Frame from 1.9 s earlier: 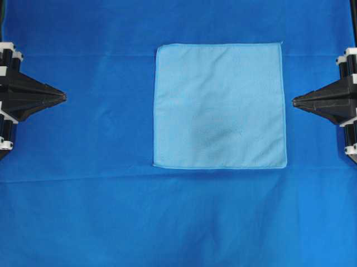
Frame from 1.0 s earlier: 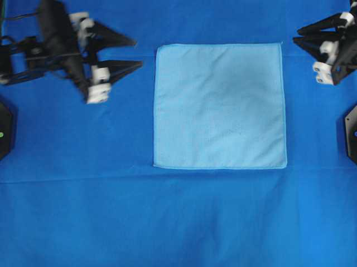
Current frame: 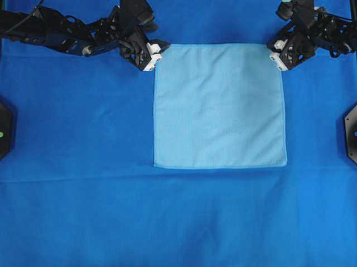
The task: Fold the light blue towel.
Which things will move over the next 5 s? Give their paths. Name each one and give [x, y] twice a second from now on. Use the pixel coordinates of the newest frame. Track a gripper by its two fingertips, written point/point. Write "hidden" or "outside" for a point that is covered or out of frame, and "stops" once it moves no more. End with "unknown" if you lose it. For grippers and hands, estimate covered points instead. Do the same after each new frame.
light blue towel: [220, 106] [220, 105] [221, 101] [223, 104] [223, 117] [222, 126] [222, 128] stops
robot's left gripper: [160, 24]/[173, 45] [166, 42]/[168, 46] [169, 31]/[170, 35] [168, 34]/[169, 38] [164, 91]/[164, 96] [161, 141]/[161, 145] [165, 155]/[164, 159] [169, 141]/[168, 172] [171, 106]/[173, 137] [174, 87]/[178, 116] [168, 88]/[170, 100]
robot's right gripper: [264, 47]/[281, 28] [274, 45]/[280, 39] [276, 32]/[282, 25] [277, 37]/[283, 30] [279, 89]/[284, 82] [278, 146]/[282, 138] [281, 159]/[284, 151] [277, 167]/[285, 143] [275, 140]/[285, 109] [276, 111]/[291, 84] [275, 111]/[290, 87]

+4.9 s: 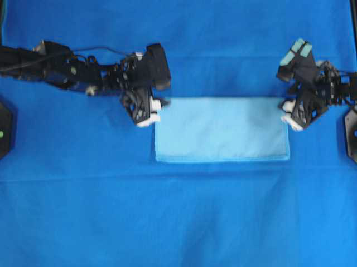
light blue towel: [222, 130] [221, 128] [226, 119] [229, 98] [241, 96] [246, 97] [254, 98] [267, 100] [263, 104] [238, 108] [224, 109]
robot's left gripper: [168, 84]/[172, 105] [168, 98]/[169, 102] [170, 94]/[171, 98] [170, 82]/[171, 86] [183, 101]/[183, 106] [230, 145]/[229, 150] [255, 153]/[254, 159] [283, 158]/[282, 163] [289, 163]/[288, 168] [226, 163]/[226, 168] [216, 160]/[216, 168]
robot's right gripper: [276, 111]/[292, 86] [277, 103]/[283, 94] [284, 88]/[290, 79] [298, 81]/[305, 71] [296, 68]/[303, 58] [269, 33]/[277, 24] [242, 22]/[249, 12] [262, 25]/[270, 16] [255, 33]/[262, 23] [205, 42]/[211, 33] [200, 45]/[206, 35]

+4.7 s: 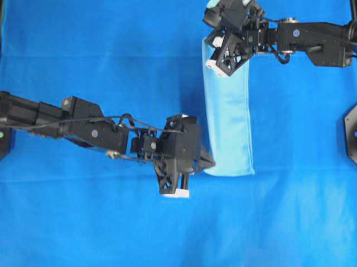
light blue towel: [228, 108] [222, 110] [217, 112] [217, 112] [217, 112] [217, 112] [217, 112] [217, 112] [217, 112] [217, 111] [218, 109]
robot's left gripper: [216, 163]/[215, 168] [213, 147]/[211, 177] [192, 131]/[188, 170] [153, 89]/[153, 131] [105, 80]/[105, 123] [104, 81]/[103, 123] [156, 58]/[163, 94] [183, 42]/[194, 71] [184, 44]/[192, 60] [188, 57]/[190, 61] [191, 47]/[193, 51]
robot's right gripper: [203, 43]/[209, 33] [196, 53]/[211, 27] [207, 54]/[223, 26] [245, 86]/[256, 51] [278, 102]/[285, 65] [278, 103]/[285, 66] [264, 74]/[279, 45] [240, 63]/[256, 38] [237, 60]/[252, 38] [242, 58]/[248, 50] [246, 48]/[252, 39]

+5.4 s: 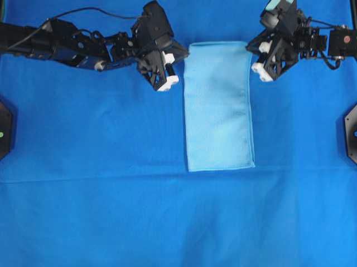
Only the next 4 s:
light blue towel: [218, 106] [219, 123] [219, 134] [219, 139] stops
robot's left gripper: [189, 50]/[191, 54] [190, 88]/[191, 93] [191, 140]/[191, 145] [190, 155]/[189, 161] [190, 148]/[189, 154] [189, 131]/[185, 167] [154, 112]/[149, 154] [87, 100]/[80, 144] [62, 106]/[54, 145]
robot's right gripper: [246, 50]/[252, 41] [243, 87]/[248, 77] [245, 144]/[248, 133] [247, 159]/[249, 148] [242, 166]/[247, 145] [243, 158]/[249, 126] [272, 131]/[277, 94] [309, 118]/[313, 80] [314, 120]/[318, 83]

